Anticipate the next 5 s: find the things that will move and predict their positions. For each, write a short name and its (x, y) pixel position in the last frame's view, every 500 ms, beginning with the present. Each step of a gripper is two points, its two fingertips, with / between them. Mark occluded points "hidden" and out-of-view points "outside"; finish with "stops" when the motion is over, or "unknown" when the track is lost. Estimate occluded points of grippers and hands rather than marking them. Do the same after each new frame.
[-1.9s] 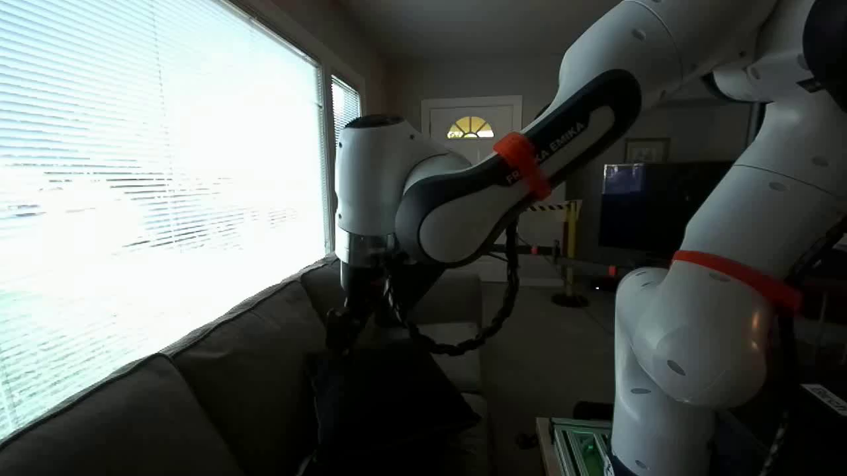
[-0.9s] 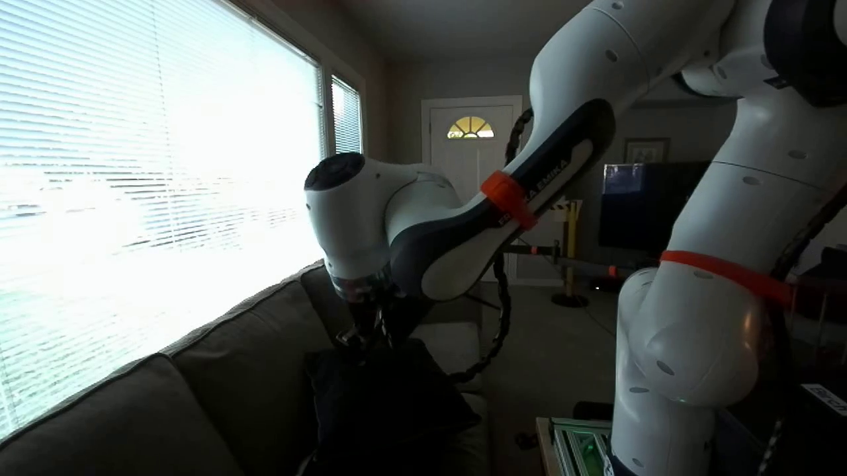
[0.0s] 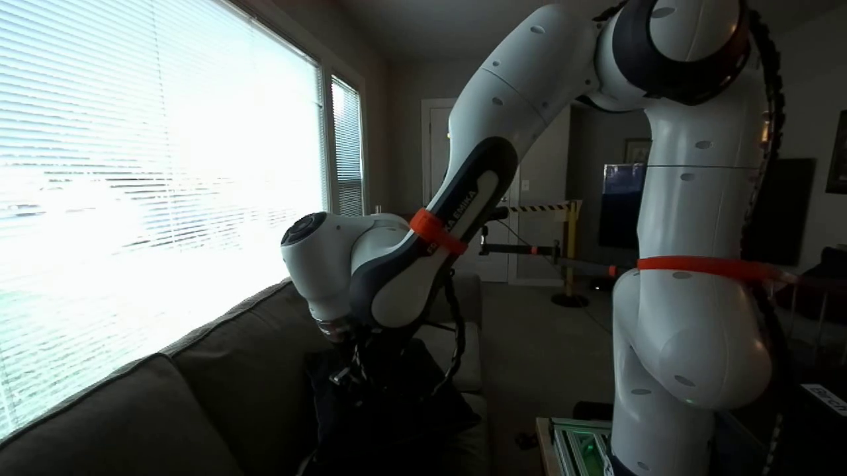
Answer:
gripper: (398, 365)/(368, 404) (411, 375)/(377, 409) (388, 423)/(350, 455) (373, 435)/(342, 471) (367, 436)/(337, 472) (328, 442)/outside (314, 466)/outside (317, 474)/outside (317, 475)/outside (334, 466)/outside outside

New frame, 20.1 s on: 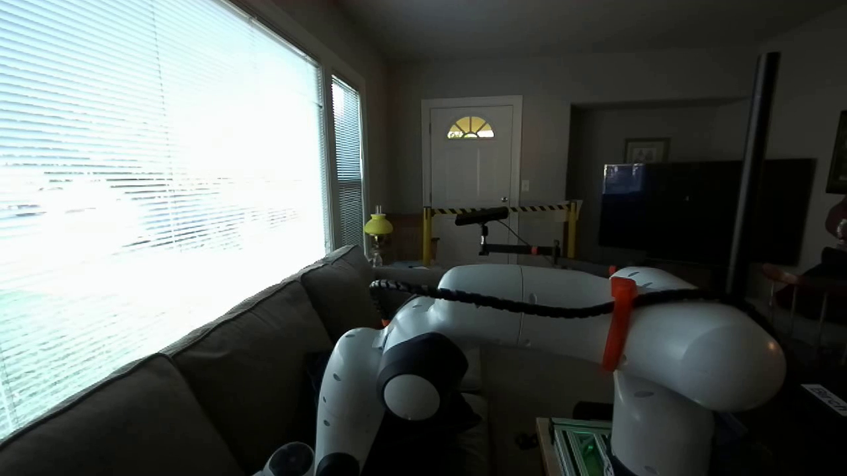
gripper: outside outside outside outside outside (288, 460)/outside (298, 428)/(290, 460) (325, 400)/(315, 430) (326, 394)/(314, 425) (340, 387)/(319, 418) (352, 404)/(329, 433)

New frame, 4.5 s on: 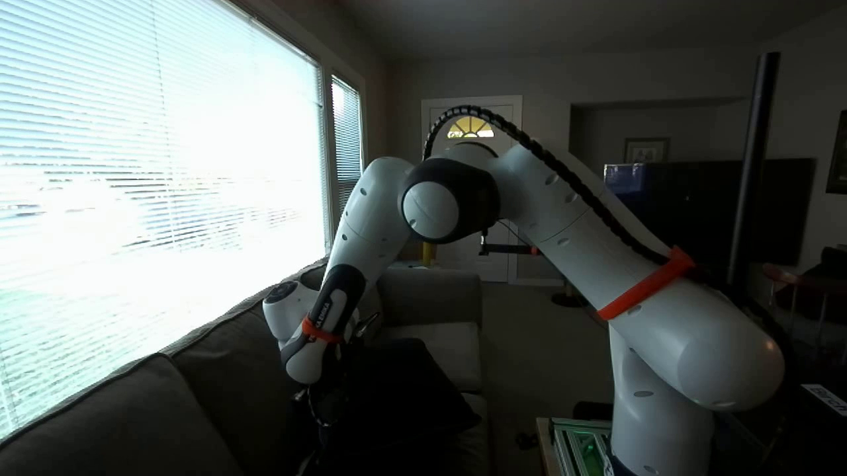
black throw pillow: (384, 407) (384, 406) (385, 405) (385, 404) (383, 404) (379, 403) (369, 405) (351, 412) (331, 423) (312, 434) (290, 444)
gripper: (338, 386)/(318, 417) (352, 404)/(329, 433) (350, 418)/(331, 444) (342, 429)/(336, 438) (332, 432)/(331, 434) (325, 423)/(324, 425) (308, 438)/(307, 440) (287, 442)/(286, 444) (263, 442)/(263, 444) (242, 444)/(241, 446) (211, 464)/(210, 467)

